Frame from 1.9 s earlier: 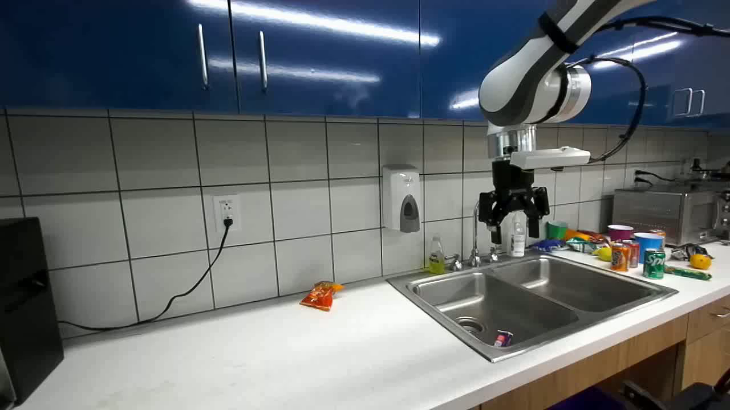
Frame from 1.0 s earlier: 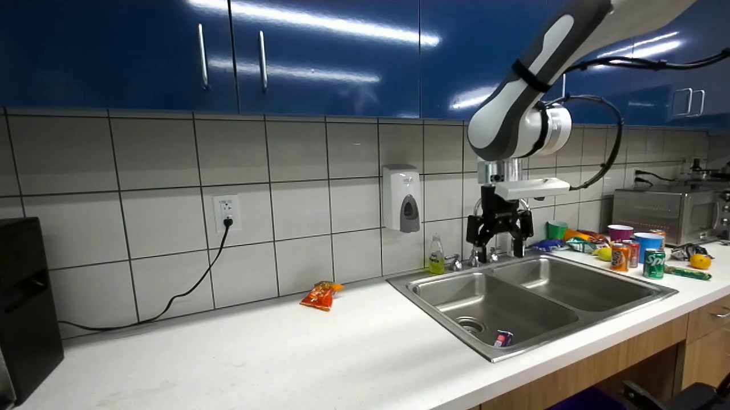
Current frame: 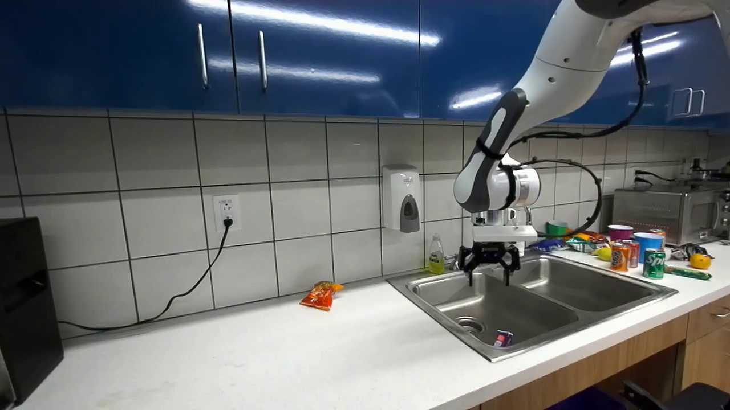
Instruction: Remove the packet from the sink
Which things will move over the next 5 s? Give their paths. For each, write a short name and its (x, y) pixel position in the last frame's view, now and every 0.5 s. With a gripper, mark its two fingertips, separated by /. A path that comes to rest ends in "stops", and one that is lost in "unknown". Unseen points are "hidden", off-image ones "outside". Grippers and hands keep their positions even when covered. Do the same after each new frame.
gripper: (504, 284)/(472, 285) (506, 292)/(473, 290) (516, 297)/(484, 294) (519, 309)/(487, 306) (526, 322)/(493, 318) (529, 333)/(497, 330) (530, 336)/(497, 333) (530, 337)/(497, 333) (525, 340)/(493, 336) stops

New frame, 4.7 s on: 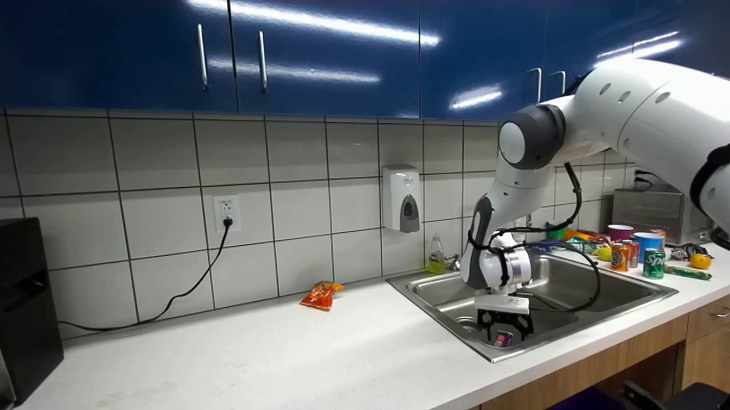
purple protein bar packet: (502, 343) (502, 343) (502, 343) (502, 343) (502, 343) (501, 344) (501, 344) (499, 336) (496, 327) (494, 319) (491, 312)
gripper: (523, 343)/(491, 340) (520, 344)/(489, 341) (517, 344)/(487, 341) (515, 343)/(485, 339) (516, 343)/(487, 339) (508, 345)/(496, 343) (508, 344)/(496, 343) (505, 338)/(494, 337) (502, 326)/(491, 325) (501, 320)/(490, 318) (497, 313)/(486, 311)

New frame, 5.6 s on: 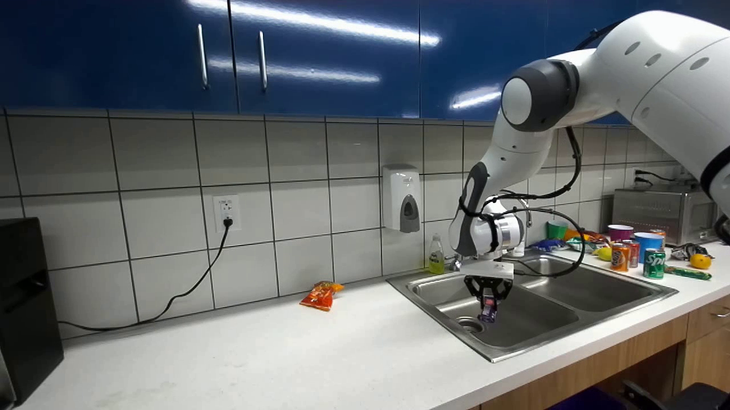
purple protein bar packet: (488, 307) (491, 305) (491, 301) (489, 299) (482, 302) (471, 310) (462, 319) (452, 327) (448, 335) (448, 343) (451, 351)
gripper: (495, 309)/(484, 307) (497, 306)/(486, 306) (498, 301)/(485, 301) (495, 297)/(483, 297) (487, 300)/(475, 302) (474, 306)/(463, 309) (464, 314)/(453, 317) (456, 322)/(445, 327) (450, 331)/(440, 336) (451, 338)/(440, 343) (455, 345)/(444, 351)

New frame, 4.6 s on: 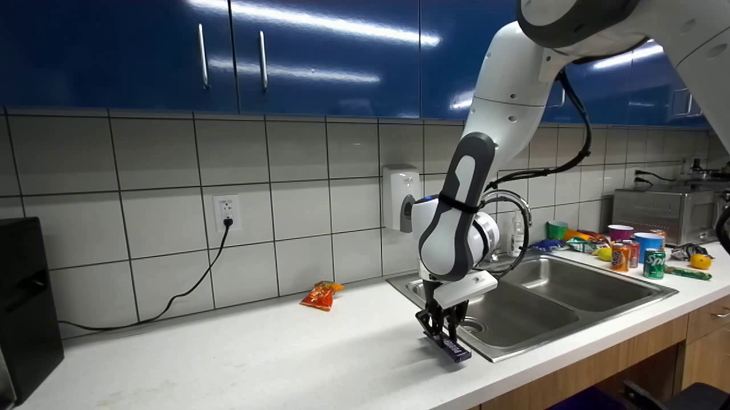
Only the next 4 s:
gripper: (452, 339)/(441, 345) (455, 346)/(445, 353) (459, 346)/(444, 355) (464, 338)/(438, 354) (466, 329)/(439, 344) (481, 317)/(451, 329) (507, 305)/(474, 311) (525, 303)/(490, 306) (525, 303)/(490, 306)

